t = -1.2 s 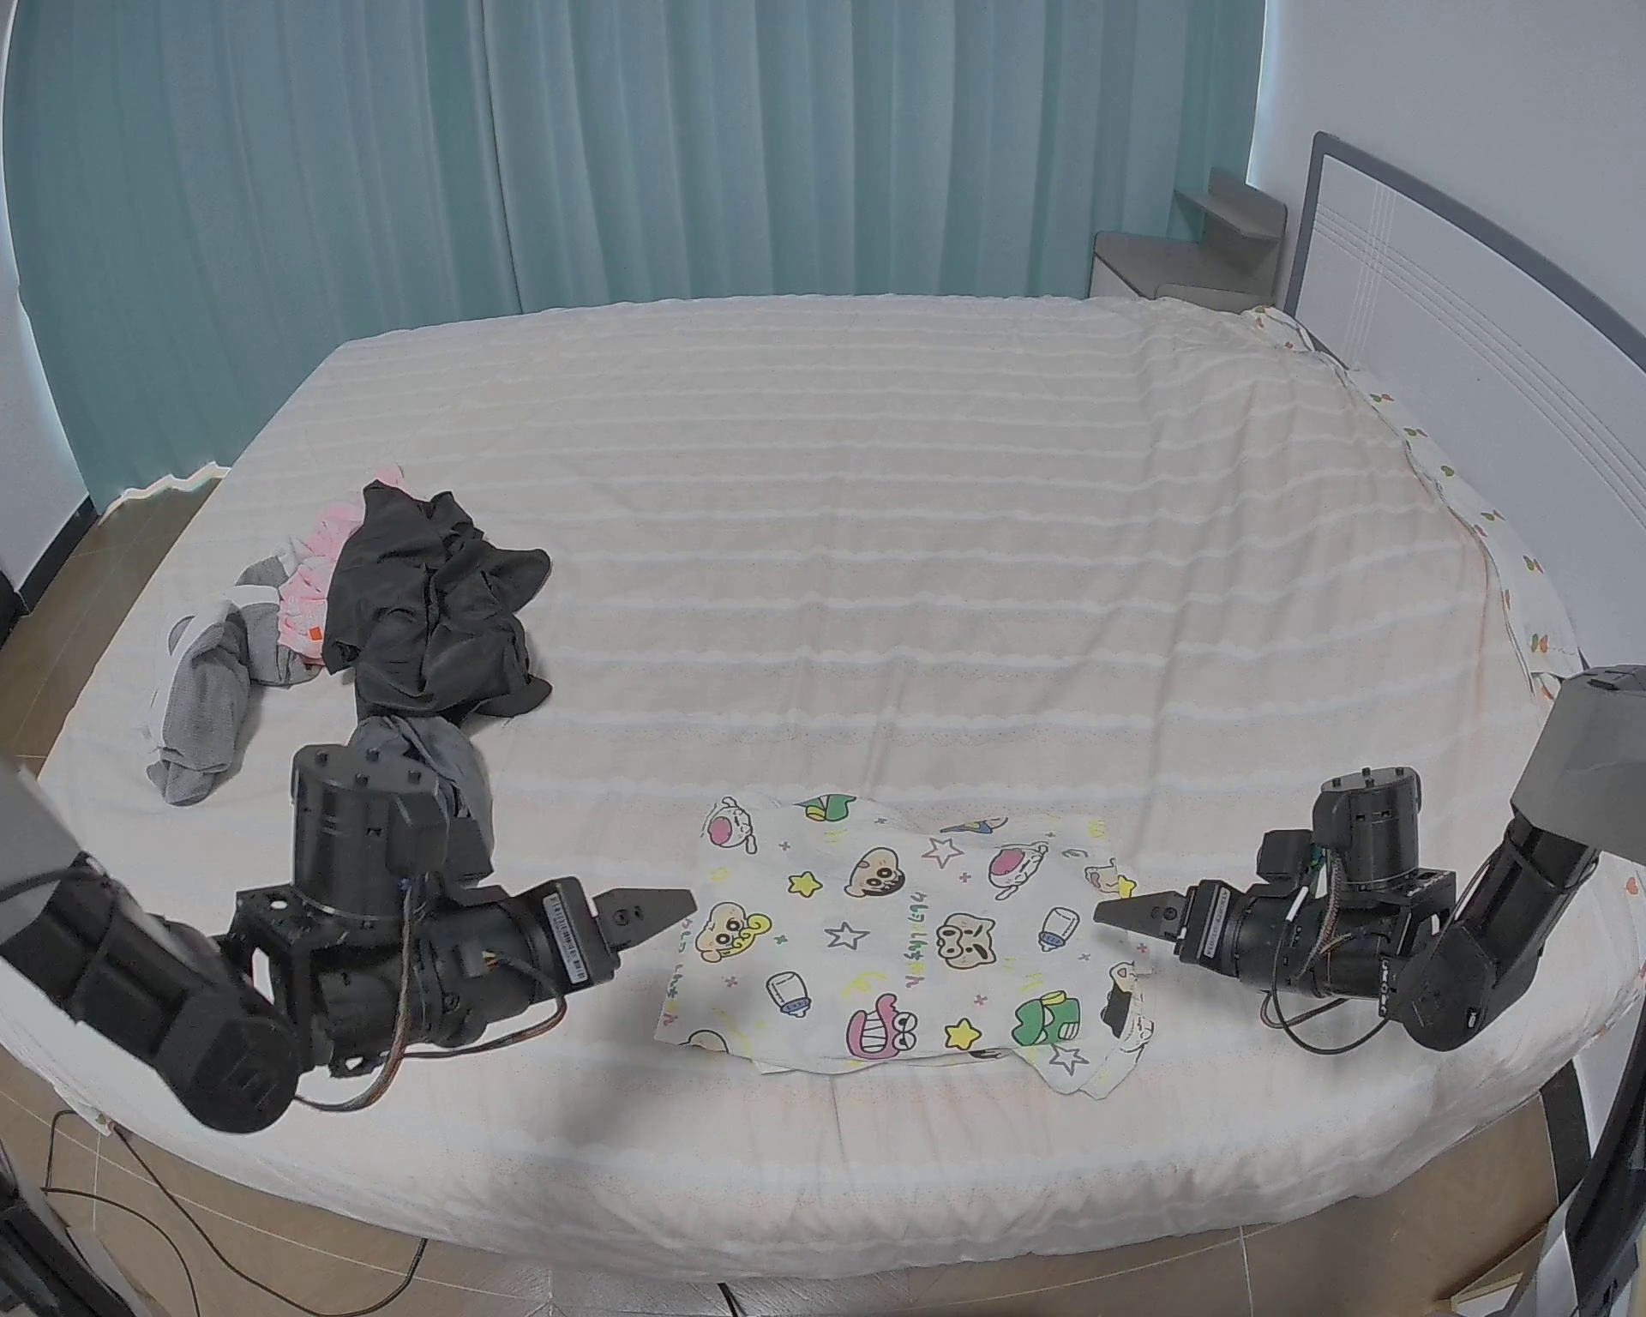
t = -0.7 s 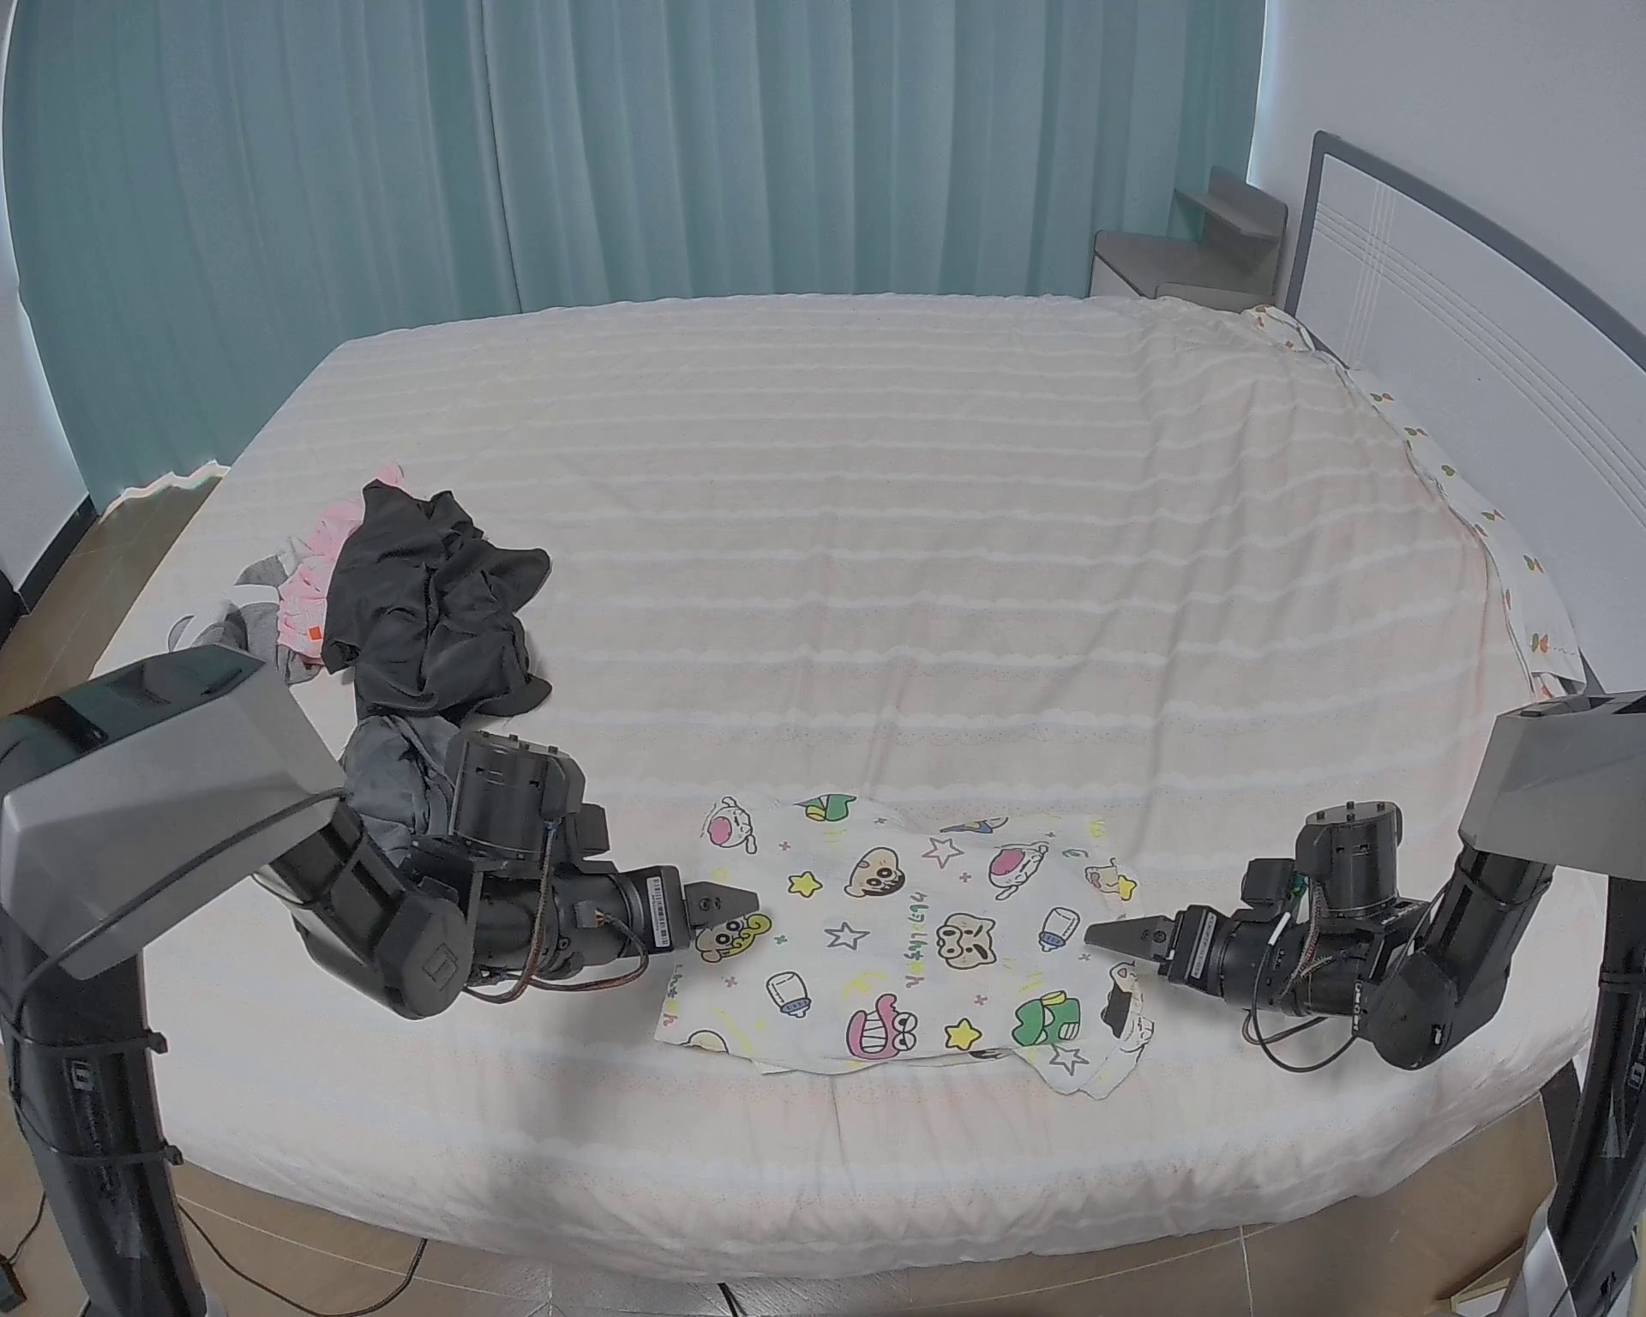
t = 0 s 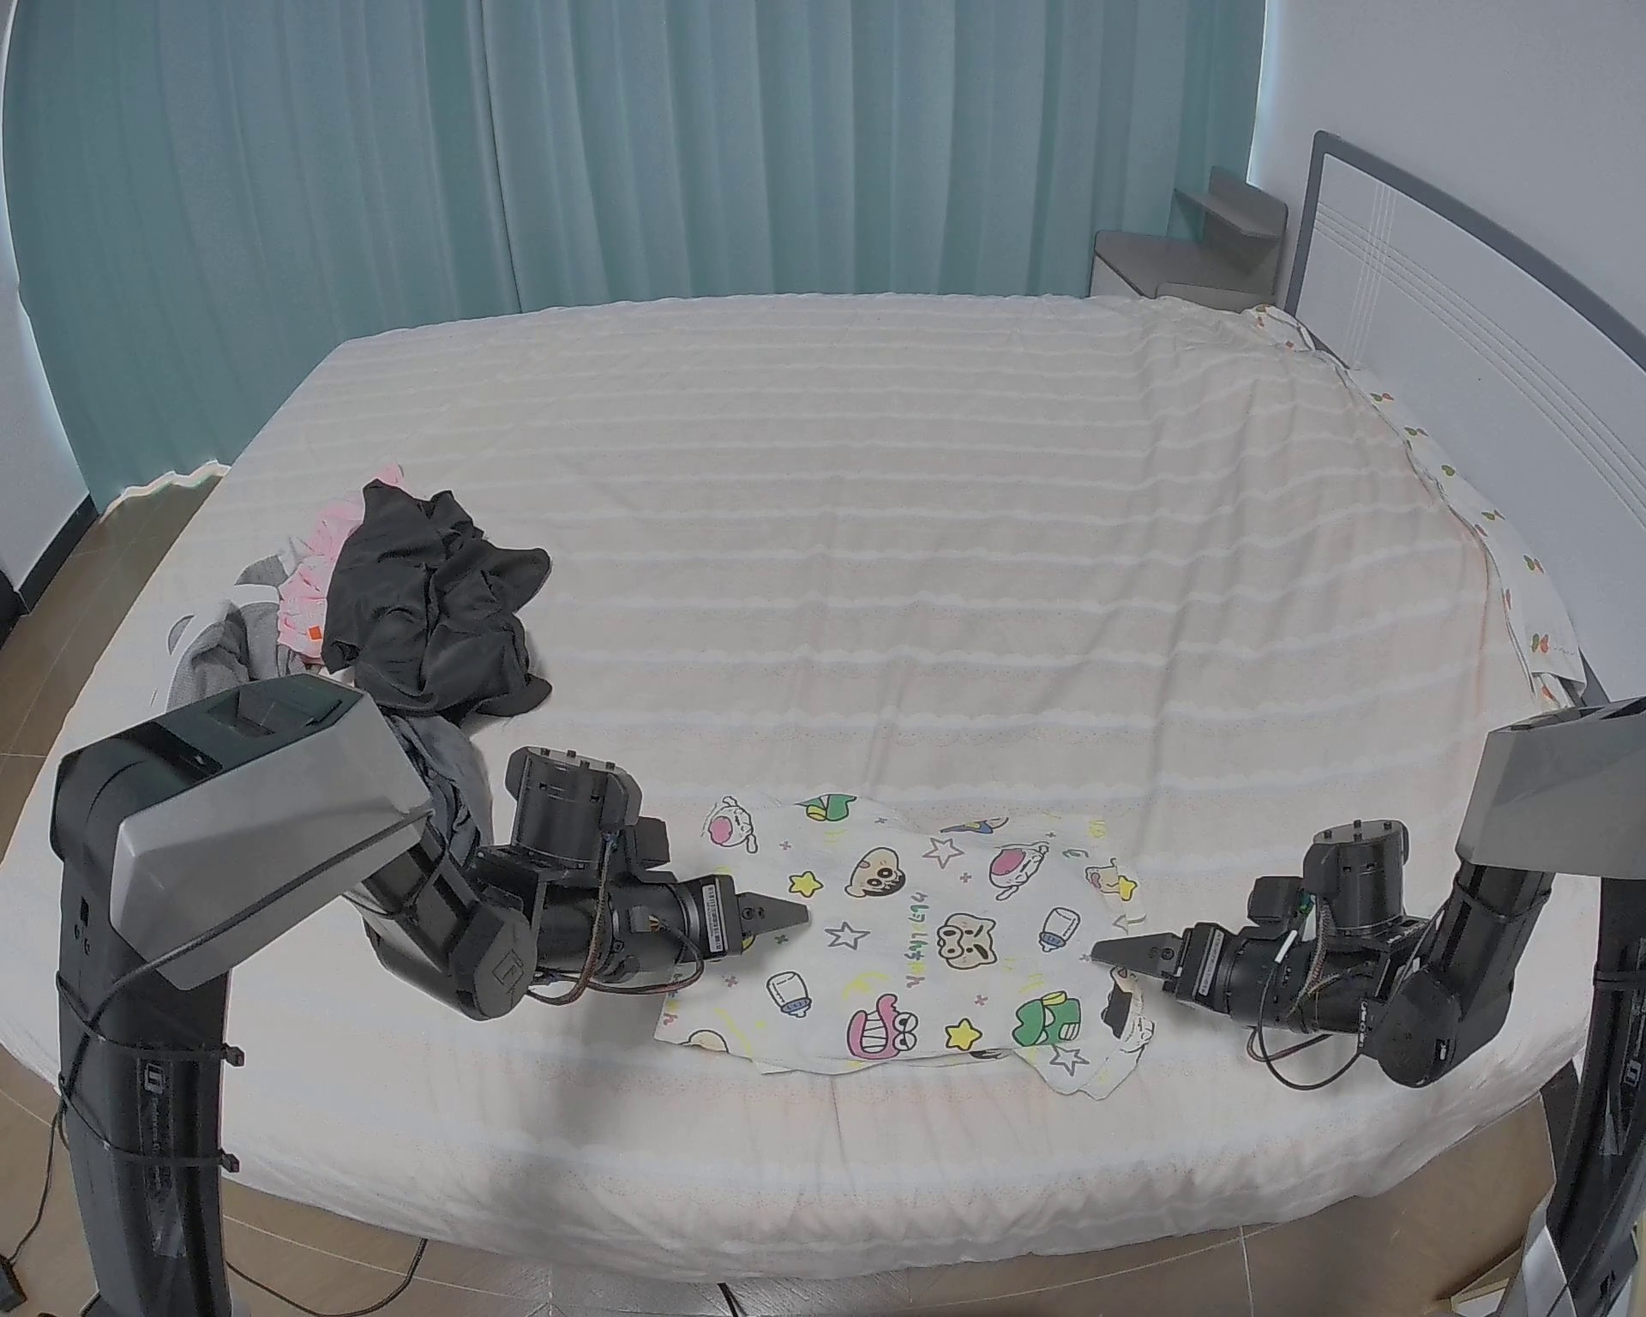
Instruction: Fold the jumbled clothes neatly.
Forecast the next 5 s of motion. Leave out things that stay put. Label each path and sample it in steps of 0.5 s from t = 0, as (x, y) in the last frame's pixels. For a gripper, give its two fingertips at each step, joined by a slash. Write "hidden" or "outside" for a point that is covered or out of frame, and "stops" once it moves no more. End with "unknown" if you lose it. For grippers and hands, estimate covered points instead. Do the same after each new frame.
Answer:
white cartoon-print garment: (908, 939) (900, 944) (741, 941) (572, 946) (404, 951) (360, 948) (338, 951) (322, 956) stops
robot's left gripper: (720, 922)/(799, 905) (740, 926)/(745, 925) (568, 917)/(572, 914) (363, 941)/(367, 939) (242, 918)/(245, 916) (236, 865)/(238, 861) (195, 900)/(196, 896) (186, 927)/(188, 923) (154, 946)/(185, 875) (94, 858)/(105, 777) (96, 781)/(83, 696)
robot's right gripper: (1097, 937)/(1166, 970) (1173, 926)/(1221, 973) (1183, 952)/(1225, 1005) (1179, 964)/(1223, 1017) (1179, 971)/(1223, 1023) (1177, 977)/(1222, 1029) (1176, 979)/(1221, 1030) (1174, 984)/(1220, 1035) (1177, 977)/(1222, 1027) (1243, 869)/(1279, 920) (1389, 855)/(1406, 906)

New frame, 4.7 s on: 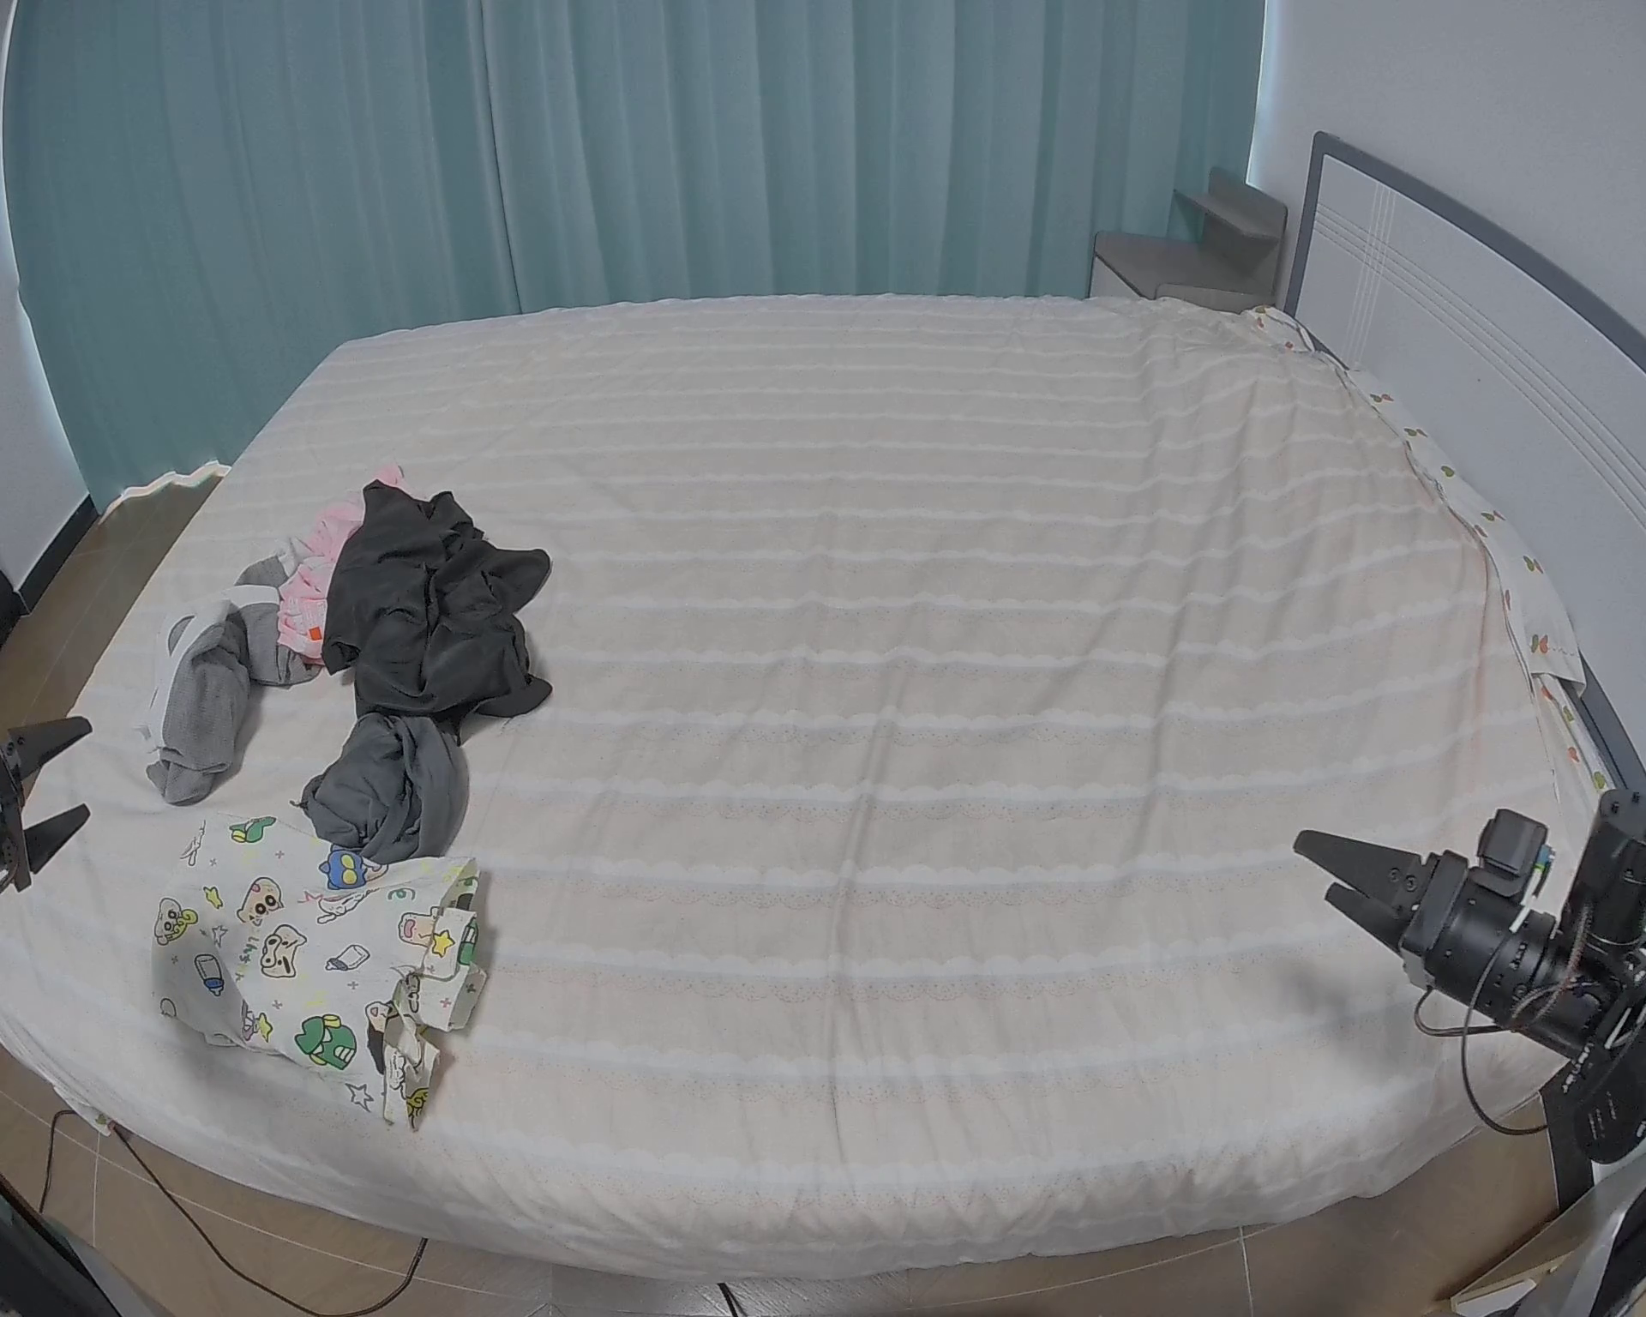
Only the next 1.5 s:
robot's left gripper: (79, 810)/(79, 729) (135, 780)/(110, 695) (236, 1154)/(110, 1282) (297, 1281)/outside
robot's right gripper: (1306, 827)/(1333, 878) (1443, 903)/(1452, 949) (1557, 1069)/(1590, 1023) (1548, 1112)/(1626, 1038)

